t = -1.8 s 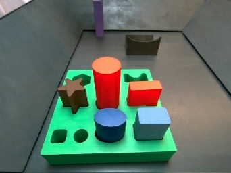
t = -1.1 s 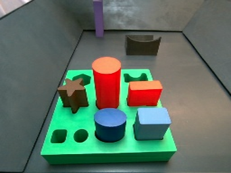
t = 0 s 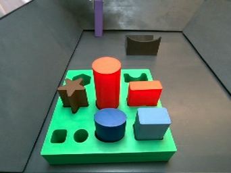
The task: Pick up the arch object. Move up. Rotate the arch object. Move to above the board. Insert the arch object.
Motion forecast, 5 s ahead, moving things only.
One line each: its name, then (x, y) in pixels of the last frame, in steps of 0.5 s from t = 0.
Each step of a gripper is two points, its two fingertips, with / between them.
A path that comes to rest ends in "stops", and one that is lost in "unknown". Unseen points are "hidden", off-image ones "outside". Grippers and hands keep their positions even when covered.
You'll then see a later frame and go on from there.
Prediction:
purple arch block: (99, 18) (99, 16) (99, 13) (100, 10) (101, 5) (102, 3) (102, 6) (103, 20) (104, 30) (104, 32) (104, 33)
gripper: (103, 9)/(92, 9) (103, 9)/(94, 9) (103, 8)/(94, 8) outside outside outside outside (107, 10)/(96, 9) (108, 23)/(98, 23) (108, 23)/(98, 23) (115, 23)/(92, 22)

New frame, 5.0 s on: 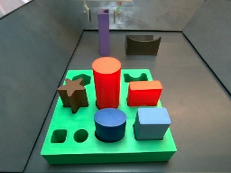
purple arch block: (104, 33) (104, 33) (104, 33) (104, 33) (104, 33) (104, 33) (104, 33) (104, 33) (103, 31) (100, 19) (96, 6)
gripper: (115, 23)/(92, 22) (115, 6)/(90, 7) (114, 1)/(90, 0) (112, 2)/outside (109, 3)/outside (105, 4)/outside (102, 4)/outside (101, 17)/(102, 10) (102, 27)/(103, 23) (97, 12)/(98, 9) outside

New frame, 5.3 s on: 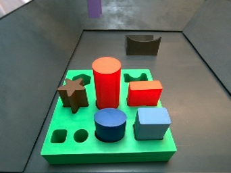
purple arch block: (94, 0) (102, 0) (117, 0) (122, 0) (119, 0) (121, 3) (129, 11) (138, 28) (140, 40) (143, 48) (144, 51)
gripper: outside outside outside outside outside outside outside (152, 19)/(133, 18) (150, 36)/(133, 34) (152, 44)/(135, 42) (155, 45)/(138, 44)

